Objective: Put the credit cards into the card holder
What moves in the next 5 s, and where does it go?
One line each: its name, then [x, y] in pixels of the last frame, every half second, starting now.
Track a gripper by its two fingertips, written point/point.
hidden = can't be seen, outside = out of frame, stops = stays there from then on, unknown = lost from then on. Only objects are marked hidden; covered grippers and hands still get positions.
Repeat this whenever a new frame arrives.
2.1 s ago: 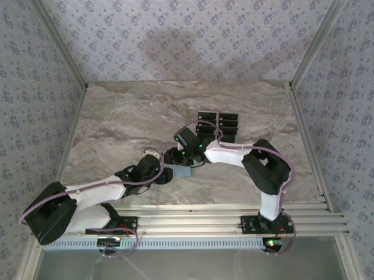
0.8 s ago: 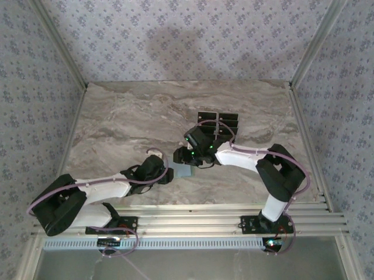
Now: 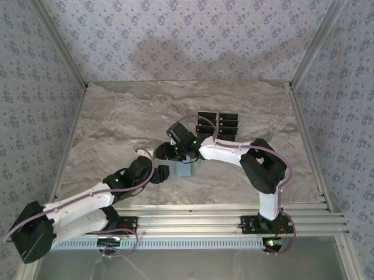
light green card holder with clear sleeves: [177, 168] [176, 167] [178, 167] [185, 167] stops
robot's left gripper: [153, 167]/[167, 168] [142, 165]/[161, 164] [149, 163]/[167, 163] [152, 157]/[171, 156] [152, 146]/[172, 144] [145, 140]/[164, 136] stops
robot's right gripper: [158, 156]/[168, 157] [164, 153]/[173, 154] [180, 160]/[189, 161] [188, 159]/[197, 160] [202, 129]/[211, 126] [202, 138]/[208, 131] [202, 139]/[207, 132] [204, 138]/[207, 133] stops

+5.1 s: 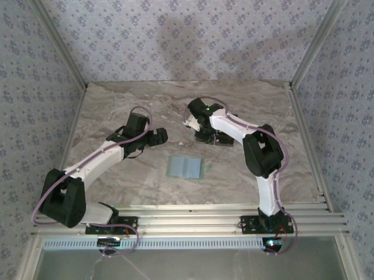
black credit card: [205, 138] [202, 138] [199, 135] [197, 137] [200, 152] [197, 159] [194, 159] [192, 162] [190, 162] [189, 164] [193, 165]
robot's left gripper: [145, 140]/[163, 135] [145, 140]/[163, 135] [145, 140]/[163, 135] [146, 142]/[165, 138] [153, 150]/[173, 153] [149, 154]/[169, 159] [151, 156]/[171, 161] [150, 157]/[169, 162] [149, 158]/[169, 162] [149, 158]/[169, 162] [148, 163]/[168, 166]
robot's right gripper: [206, 136]/[207, 135] [205, 136]/[205, 136] [203, 133]/[204, 133] [198, 129]/[198, 129] [203, 150]/[203, 150] [201, 160]/[201, 160] [197, 159]/[198, 159] [196, 163]/[197, 163] [194, 164]/[195, 164] [192, 165]/[193, 165] [198, 167]/[198, 167]

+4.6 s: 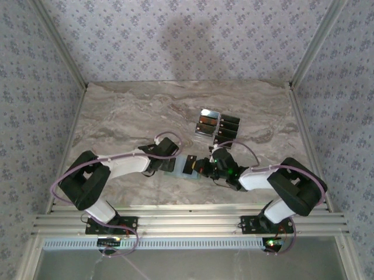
black credit card: [189, 164] [194, 165] [193, 166] [192, 166] [193, 164] [191, 163] [185, 164] [182, 165] [180, 166] stops
robot's left gripper: [148, 159]/[168, 163] [149, 164]/[169, 168] [149, 161]/[170, 164] [148, 164]/[168, 167] [147, 154]/[167, 158] [146, 150]/[167, 153] [143, 158]/[163, 161] [142, 162]/[162, 163] stops
robot's right gripper: [193, 166]/[193, 166] [200, 167]/[200, 167] [197, 169]/[198, 169] [196, 166]/[196, 166] [198, 164]/[199, 164] [196, 163]/[196, 163] [190, 166]/[190, 166] [186, 166]/[186, 166] stops

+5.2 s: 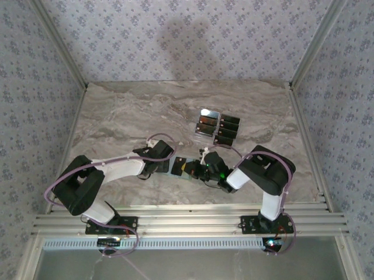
black credit card: [178, 166] [179, 167] [179, 167] [179, 167] [178, 167] [178, 167] [177, 167] [181, 166] [187, 165] [195, 164] [194, 164]
robot's left gripper: [142, 162]/[162, 163] [142, 162]/[162, 163] [142, 160]/[162, 162] [141, 159]/[161, 162] [140, 160]/[160, 163] [138, 160]/[159, 162] [138, 161]/[158, 162] [138, 161]/[158, 162] [144, 165]/[164, 166] [144, 157]/[165, 159] [149, 163]/[170, 165]
robot's right gripper: [183, 168]/[183, 168] [184, 169]/[184, 169] [184, 169]/[185, 169] [184, 169]/[184, 170] [183, 169]/[183, 169] [183, 169]/[183, 169] [182, 169]/[182, 169] [182, 169]/[183, 169] [192, 166]/[193, 166] [200, 164]/[200, 164] [198, 162]/[198, 162]

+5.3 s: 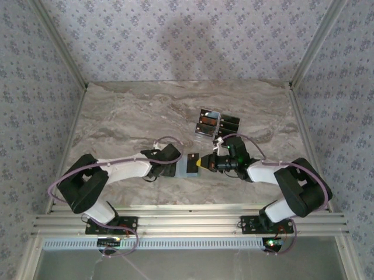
black credit card: [193, 163] [190, 164] [188, 164] [187, 164] [186, 164] [188, 164] [186, 162] [185, 163] [185, 165] stops
robot's right gripper: [197, 163]/[198, 164] [196, 165]/[196, 165] [192, 165]/[193, 165] [191, 164]/[191, 164] [191, 164]/[191, 164] [192, 164]/[192, 164] [190, 162]/[190, 162] [189, 163]/[189, 163] stops

